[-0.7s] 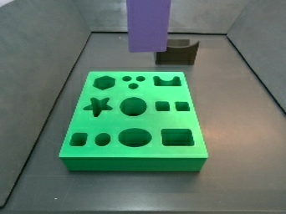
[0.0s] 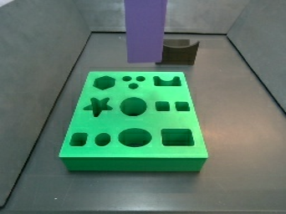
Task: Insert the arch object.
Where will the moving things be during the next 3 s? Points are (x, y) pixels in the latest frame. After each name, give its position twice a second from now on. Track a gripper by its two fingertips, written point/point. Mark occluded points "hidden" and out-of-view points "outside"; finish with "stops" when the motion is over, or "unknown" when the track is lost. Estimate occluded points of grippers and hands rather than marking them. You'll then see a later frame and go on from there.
purple arch block: (145, 20) (155, 31) (164, 42) (171, 47) (172, 47) (169, 52) (164, 59)
robot gripper: outside outside outside (153, 33)/(191, 33) (154, 32)/(192, 32) (152, 38)/(189, 37) (147, 46)/(183, 44)

